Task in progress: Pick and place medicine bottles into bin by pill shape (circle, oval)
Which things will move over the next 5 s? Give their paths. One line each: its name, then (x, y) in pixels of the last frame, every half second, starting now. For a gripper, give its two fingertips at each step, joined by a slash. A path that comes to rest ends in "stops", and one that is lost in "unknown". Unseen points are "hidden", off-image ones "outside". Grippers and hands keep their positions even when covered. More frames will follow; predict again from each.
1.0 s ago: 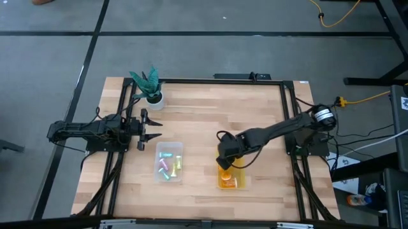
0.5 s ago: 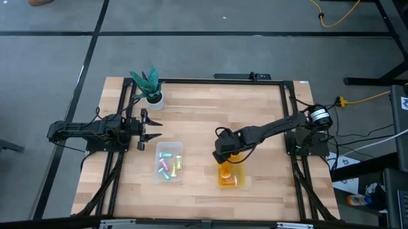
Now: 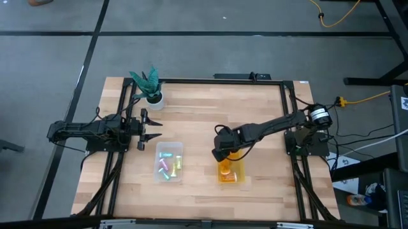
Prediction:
robot's right gripper: (223, 151)/(228, 148) (212, 148)/(216, 143) (202, 140)/(205, 134) (192, 137)/(194, 130) (194, 145)/(194, 137) (204, 158)/(203, 151) (230, 155)/(228, 147) (247, 149)/(245, 142) (254, 142)/(253, 135) stops

